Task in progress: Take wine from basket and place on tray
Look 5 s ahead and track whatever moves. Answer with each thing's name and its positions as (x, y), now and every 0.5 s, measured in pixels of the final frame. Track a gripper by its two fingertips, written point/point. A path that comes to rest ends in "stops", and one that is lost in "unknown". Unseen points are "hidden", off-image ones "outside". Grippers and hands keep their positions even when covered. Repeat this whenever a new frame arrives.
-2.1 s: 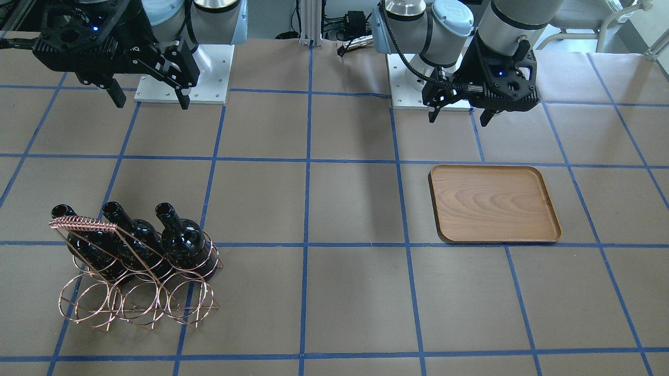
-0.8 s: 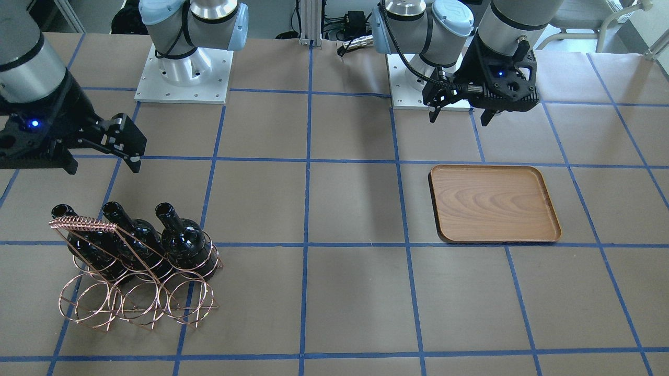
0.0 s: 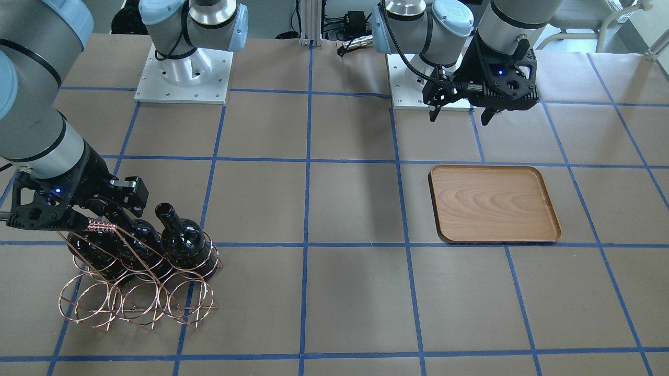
dark wine bottle: (140, 241) (140, 241) (148, 214) (158, 184) (194, 172) (280, 194) (335, 201) (361, 201) (375, 203) (381, 208) (385, 211)
robot's left gripper: (480, 122)/(433, 119) (479, 122)/(433, 119) (478, 122)/(432, 119) (479, 122)/(432, 119) (478, 123)/(432, 120) (479, 122)/(432, 119) (483, 121)/(435, 118) (484, 124)/(436, 121) (486, 126)/(438, 123) (511, 125)/(463, 126) (545, 125)/(498, 129)
robot's right gripper: (143, 212)/(100, 210) (132, 219)/(114, 218) (110, 202)/(90, 201) (106, 137)/(84, 136) (189, 133)/(169, 131) (288, 166)/(272, 162) (347, 176)/(331, 171) (372, 171)/(358, 165) (390, 177)/(376, 171) (395, 182)/(380, 176) (397, 183)/(381, 176)

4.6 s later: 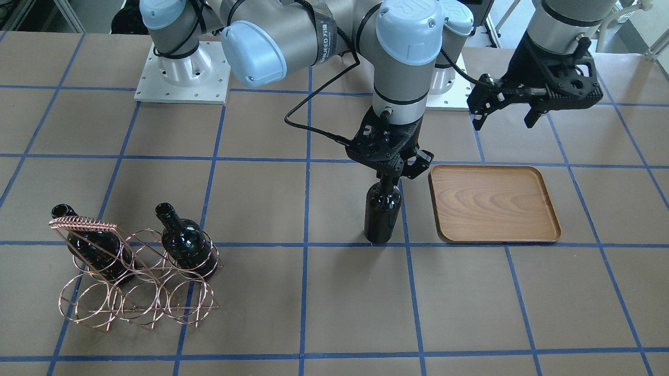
robot's left gripper: (524, 125)/(477, 128) (546, 125)/(499, 129) (547, 122)/(500, 126) (553, 122)/(506, 127) (529, 135)/(478, 136) (465, 150)/(414, 144) (432, 186)/(385, 178) (423, 204)/(379, 196) (415, 205)/(386, 199) (414, 202)/(384, 197) (409, 198)/(388, 194)
robot's right gripper: (395, 183)/(380, 176) (402, 184)/(378, 173) (412, 182)/(370, 165) (373, 174)/(326, 160) (269, 148)/(215, 141) (190, 107)/(133, 104) (187, 110)/(129, 109) (184, 113)/(125, 112) stops

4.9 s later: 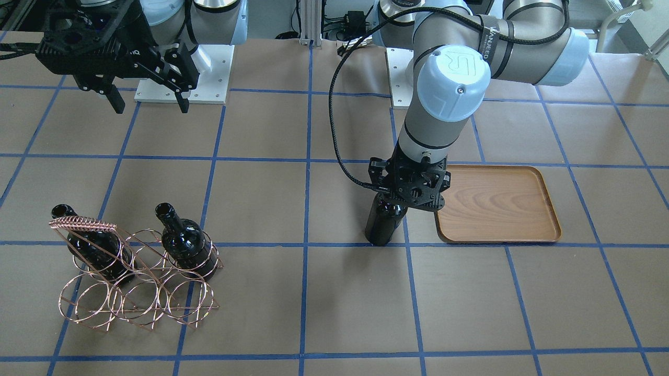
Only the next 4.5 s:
dark wine bottle: (387, 212) (410, 212) (433, 212) (460, 209) (500, 193) (507, 188) (513, 183) stops
robot's left gripper: (410, 199)/(387, 195) (406, 197)/(391, 194) (425, 196)/(409, 193) (490, 192)/(474, 188) (531, 175)/(516, 171) (544, 169)/(530, 165) (549, 167)/(527, 162) (565, 150)/(522, 143) (541, 126)/(495, 125) (502, 115)/(452, 111)
robot's right gripper: (185, 113)/(126, 113) (185, 113)/(126, 113) (185, 112)/(126, 114) (184, 112)/(124, 113) (172, 114)/(110, 113) (173, 115)/(110, 114) (174, 114)/(111, 114) (177, 113)/(115, 113) (185, 110)/(125, 112) (185, 110)/(125, 111)

